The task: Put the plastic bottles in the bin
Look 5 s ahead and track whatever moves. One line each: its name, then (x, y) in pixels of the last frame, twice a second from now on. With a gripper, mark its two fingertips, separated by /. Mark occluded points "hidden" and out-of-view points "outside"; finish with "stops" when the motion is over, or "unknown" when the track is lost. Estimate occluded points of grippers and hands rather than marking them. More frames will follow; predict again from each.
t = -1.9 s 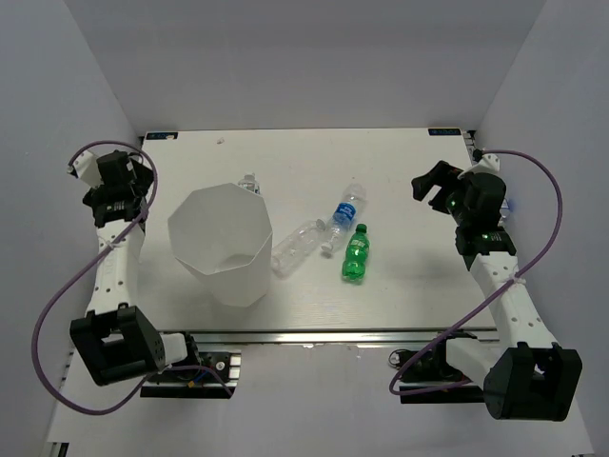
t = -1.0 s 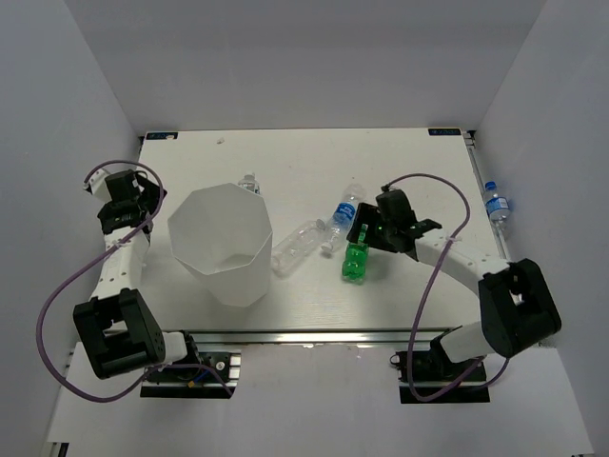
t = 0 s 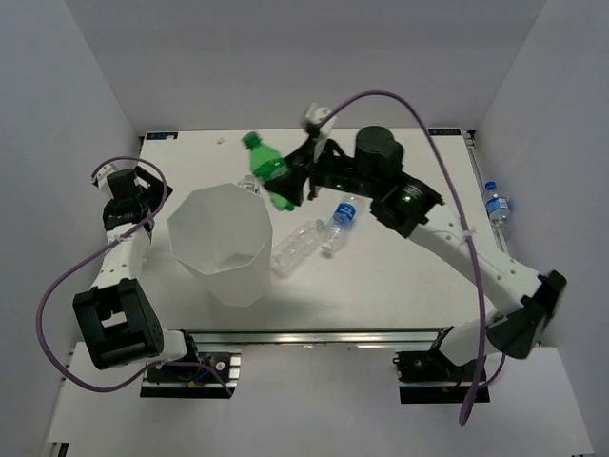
green plastic bottle: (270, 172) (255, 214) (251, 244) (257, 250) (263, 255) (270, 259) (279, 263) (290, 268) stops
clear unlabelled bottle: (297, 247) (300, 246) (304, 245) (305, 244) (306, 244) (310, 244) (313, 244) (322, 245) stops
white octagonal bin: (223, 244) (227, 242) (233, 240) (236, 238) (239, 237) (249, 240) (260, 243) (269, 250) stops
robot's left gripper: (145, 211)/(164, 188) (166, 206)/(184, 186) (204, 197)/(225, 180) (208, 200)/(228, 186) (208, 200)/(208, 200) (190, 186)/(191, 185) (213, 185)/(230, 171) (238, 190)/(260, 175) (243, 180)/(267, 171) (248, 189)/(273, 186) (247, 186)/(268, 184)
robot's right gripper: (265, 183)/(275, 165) (225, 238)/(232, 210) (268, 213)/(284, 183) (328, 201)/(356, 182) (340, 189)/(371, 174) (365, 161)/(400, 150) (361, 165)/(393, 156) (356, 172)/(387, 162) (353, 178)/(382, 169) (353, 182)/(381, 171) (345, 179)/(373, 169)

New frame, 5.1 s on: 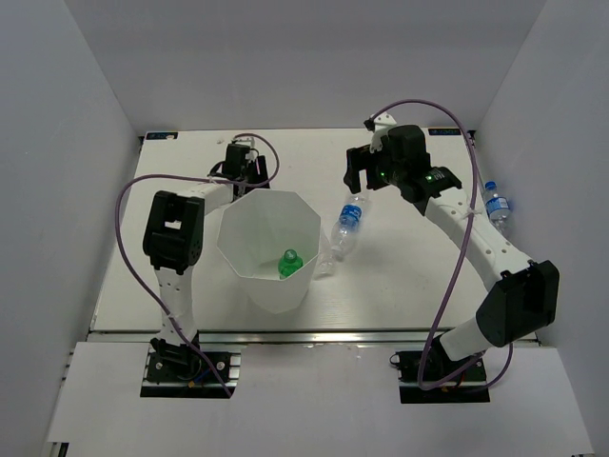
clear bottle with blue-green label: hidden (240, 174) (259, 186) (276, 244) (261, 270) (263, 267) (260, 268) stops
blue-label bottle with white cap: (349, 222) (349, 222) (349, 222) (349, 222) (351, 222) (352, 207) (336, 136) (270, 224) (269, 240) stops
clear unlabelled bottle: (323, 245) (323, 245) (323, 245) (323, 245) (323, 245) (323, 245) (323, 245) (323, 245) (323, 245) (323, 245) (329, 233)
robot's left gripper: (246, 187)/(266, 184) (194, 135)/(218, 124) (261, 149)/(285, 151) (276, 189)/(304, 200) (228, 154)/(263, 150) (177, 185)/(203, 167) (177, 196)/(203, 177) (176, 195)/(202, 177) (172, 195)/(199, 177) (175, 202)/(201, 184) (174, 202)/(201, 184)
robot's right gripper: (345, 179)/(372, 170) (346, 181)/(374, 170) (356, 188)/(384, 180) (366, 188)/(393, 183) (350, 194)/(376, 195) (353, 206)/(363, 208) (307, 115)/(320, 101) (257, 207)/(267, 179) (316, 152)/(339, 137) (304, 218)/(323, 212) (307, 228)/(314, 226)

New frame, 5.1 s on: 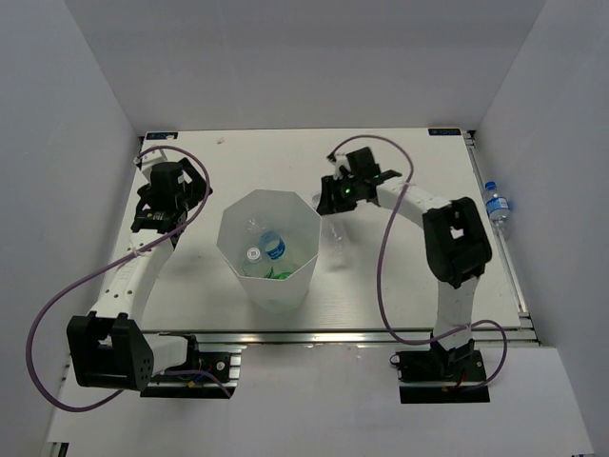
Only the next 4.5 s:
clear unlabelled bottle: (331, 229) (319, 140) (264, 214) (268, 232) (268, 232) (268, 232) (268, 232) (269, 232) (274, 233) (281, 234)
blue-label bottle with blue cap: (497, 207) (497, 207) (497, 207) hidden hidden hidden (474, 125) (290, 199) (280, 257) (285, 263)
robot's right gripper: (318, 212)/(328, 211) (283, 129)/(293, 112) (260, 185)/(274, 158) (449, 137)/(484, 139) (488, 209)/(516, 205) (495, 209)/(512, 207) (452, 124)/(474, 121) (284, 223)/(287, 191) (306, 188)/(320, 158) (391, 199)/(422, 202)

